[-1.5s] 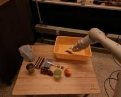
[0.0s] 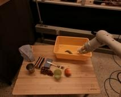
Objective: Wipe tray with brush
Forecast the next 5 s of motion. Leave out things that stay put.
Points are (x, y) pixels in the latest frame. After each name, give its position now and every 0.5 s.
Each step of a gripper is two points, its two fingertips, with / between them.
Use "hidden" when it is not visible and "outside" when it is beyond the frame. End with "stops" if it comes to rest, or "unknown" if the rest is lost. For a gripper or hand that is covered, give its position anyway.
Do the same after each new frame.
white dish brush: (81, 51) (81, 49) (81, 46) (80, 44) (73, 44) (69, 46) (71, 50) (78, 53) (81, 52) (81, 45) (77, 41)
robot's right gripper: (80, 52)/(80, 53) (81, 52)/(82, 53) (83, 50)/(84, 50) (79, 45)/(80, 46) (74, 44)/(75, 45) (68, 47)/(69, 48) (71, 53)/(72, 54) (78, 56)/(79, 56) (81, 54)/(82, 54) (81, 47)/(82, 47) (76, 42)/(76, 42)

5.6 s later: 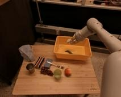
white dish brush: (71, 41) (72, 48) (77, 51) (80, 50) (82, 47) (80, 45) (74, 44) (70, 47) (73, 50) (78, 52) (81, 48)
robot's right gripper: (70, 43)/(71, 44) (72, 50)/(73, 50) (78, 53)/(79, 54) (82, 54)/(82, 54) (83, 49)/(83, 49) (80, 46)/(80, 46) (73, 45)/(74, 46) (70, 48)/(71, 49) (74, 52)/(74, 53) (80, 54)/(80, 54) (84, 51)/(84, 52)

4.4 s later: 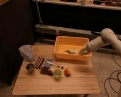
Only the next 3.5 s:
white dish brush: (78, 52) (81, 49) (84, 46) (78, 47) (71, 48) (69, 50) (73, 51) (76, 50)
robot's right gripper: (79, 54)/(80, 54) (83, 53)/(84, 53) (84, 47)/(85, 48) (77, 44)/(77, 45) (70, 47)/(71, 47) (69, 51)/(69, 51) (76, 54)/(76, 55) (77, 49)/(78, 50)

